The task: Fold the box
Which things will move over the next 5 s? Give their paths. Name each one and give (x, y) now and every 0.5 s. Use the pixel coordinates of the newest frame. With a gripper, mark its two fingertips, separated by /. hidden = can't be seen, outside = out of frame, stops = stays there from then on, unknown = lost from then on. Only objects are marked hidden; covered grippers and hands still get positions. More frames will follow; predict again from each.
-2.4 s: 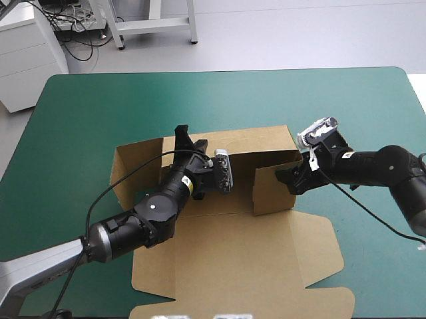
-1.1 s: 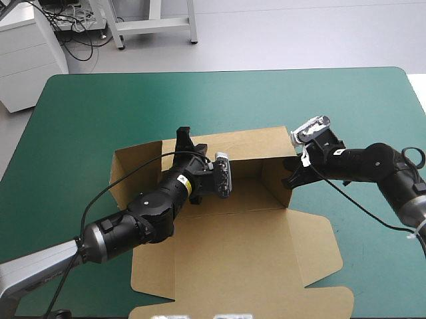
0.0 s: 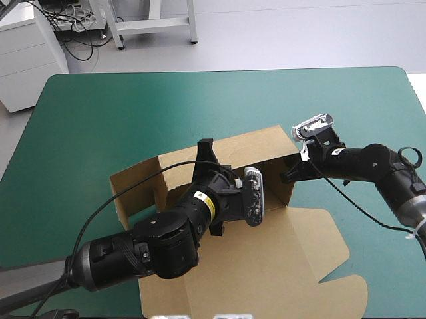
brown cardboard box: (240, 231) (241, 231) (244, 228) (249, 223) (251, 215) (248, 212) (245, 210) (244, 209) (244, 209) (244, 209) (260, 196)
left gripper: (210, 159)/(216, 193) (122, 124)/(145, 142) (75, 112)/(107, 122) (70, 120)/(101, 130) (69, 117)/(100, 126) (69, 114)/(100, 122) stops
right gripper: (284, 161)/(290, 163) (285, 161)/(291, 163) (287, 156)/(293, 158) (292, 147)/(298, 148) (287, 128)/(292, 129) (282, 135)/(298, 132) (285, 127)/(307, 122) (289, 117)/(314, 111) (283, 128)/(311, 124) (279, 139)/(306, 137) (305, 126)/(325, 124)

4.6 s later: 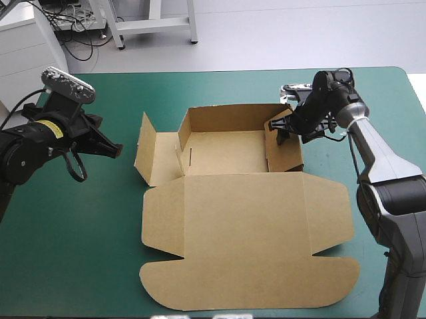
brown cardboard box: (244, 209) (267, 190) (290, 171) (295, 162) (288, 159) (281, 156) (279, 155) (278, 155) (277, 151) (287, 149) (279, 147)
left gripper: (69, 114)/(100, 122) (73, 115)/(104, 123) (76, 117)/(107, 124) (91, 122)/(115, 129) (114, 128)/(128, 136) (137, 135)/(141, 142) (148, 131)/(150, 138) (157, 124)/(159, 131) (162, 112)/(164, 121) (186, 102)/(190, 114) (195, 98)/(202, 110)
right gripper: (279, 142)/(305, 140) (316, 119)/(333, 118) (352, 95)/(362, 95) (365, 83)/(371, 84) (361, 80)/(368, 81) (358, 77)/(365, 78) (356, 77)/(363, 77) (354, 77)/(362, 78) (355, 73)/(362, 74) (351, 69)/(358, 70) (331, 67)/(338, 67)

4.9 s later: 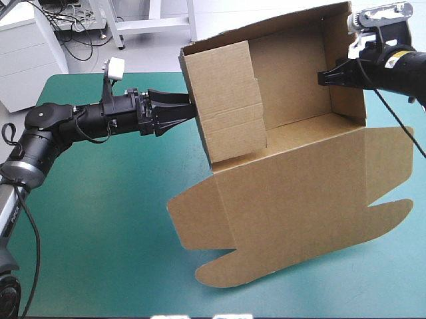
brown cardboard box: (285, 146) (252, 148) (238, 149) (238, 147) (245, 146) (240, 143) (235, 140) (236, 134) (234, 136) (248, 132) (255, 128)
left gripper: (192, 99)/(198, 110) (206, 95)/(219, 109) (222, 97)/(236, 115) (230, 93)/(244, 112) (248, 98)/(253, 101) (240, 94)/(244, 97) (231, 90)/(236, 93) (199, 74)/(204, 76) (150, 62)/(155, 64) (82, 61)/(87, 64) (27, 73)/(34, 76)
right gripper: (337, 66)/(344, 66) (304, 71)/(311, 72) (291, 73)/(298, 74) (292, 72)/(298, 72) (295, 72)/(302, 72) (296, 71)/(303, 72) (296, 70)/(303, 71) (296, 70)/(303, 70) (297, 70)/(304, 71) (311, 69)/(318, 70) (320, 67)/(327, 68)

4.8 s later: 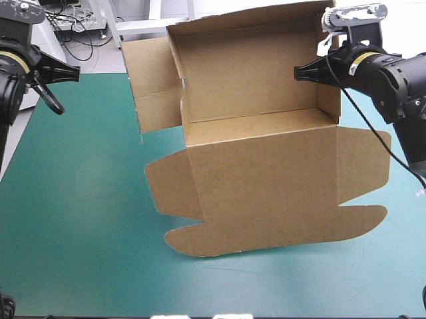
brown cardboard box: (257, 130) (252, 126) (243, 129) (240, 133) (243, 135) (250, 138) (256, 141) (257, 141) (255, 139) (250, 135) (241, 131)
left gripper: (37, 61)/(41, 64) (9, 96)/(19, 100) (52, 116)/(66, 121) (90, 108)/(106, 113) (117, 104)/(131, 111) (133, 99)/(147, 108) (149, 95)/(162, 105) (156, 90)/(168, 102) (159, 85)/(170, 98) (165, 84)/(183, 97) (164, 78)/(193, 88)
right gripper: (321, 68)/(328, 68) (318, 66)/(325, 66) (311, 65)/(318, 66) (308, 66)/(314, 67) (308, 68)/(315, 69) (309, 69)/(316, 69) (310, 70)/(317, 70) (310, 69)/(316, 70) (308, 68)/(315, 69) (305, 68)/(311, 68) (299, 66)/(306, 66)

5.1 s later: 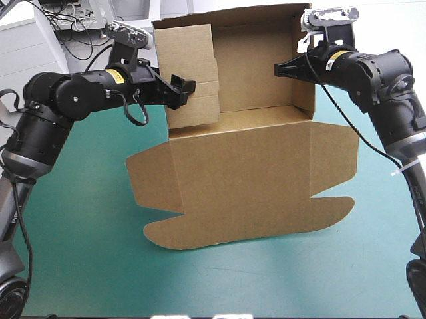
brown cardboard box: (240, 130) (224, 131) (216, 134) (225, 142) (226, 142) (228, 142) (233, 142) (235, 160) (232, 189) (231, 207) (230, 211)
left gripper: (164, 77)/(194, 86) (152, 69)/(183, 74) (154, 68)/(165, 71) (163, 75)/(173, 78) (156, 75)/(177, 78) (152, 76)/(176, 78) (161, 79)/(167, 81) (167, 93)/(172, 94) (171, 118)/(176, 119) (174, 137)/(180, 138) (174, 142)/(179, 143)
right gripper: (298, 65)/(305, 66) (289, 65)/(295, 66) (285, 72)/(291, 72) (289, 78)/(296, 78) (288, 77)/(295, 77) (288, 75)/(295, 76) (292, 76)/(298, 77) (292, 88)/(299, 89) (287, 113)/(292, 114) (283, 132)/(288, 132) (281, 139)/(287, 139)

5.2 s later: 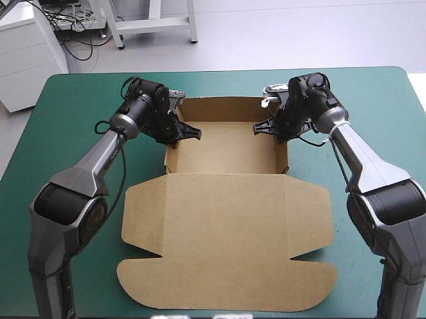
brown cardboard box: (228, 211) (226, 214) (226, 207) (226, 207) (226, 207) (228, 208) (259, 203) (319, 183) (353, 180) (362, 180) (363, 179)
left gripper: (171, 141)/(176, 142) (166, 139)/(182, 145) (162, 135)/(190, 143) (131, 114)/(156, 121) (78, 169)/(104, 179) (76, 244)/(102, 254) (73, 245)/(100, 254) (72, 244)/(99, 253) (72, 236)/(99, 245) (70, 233)/(98, 242) (70, 233)/(97, 241)
right gripper: (280, 139)/(285, 139) (269, 146)/(290, 141) (263, 146)/(292, 140) (266, 128)/(295, 122) (263, 138)/(289, 133) (269, 140)/(283, 136) (304, 133)/(309, 132) (376, 120)/(381, 119) (419, 119)/(420, 119) (421, 116)/(425, 118) (425, 98)/(425, 100)

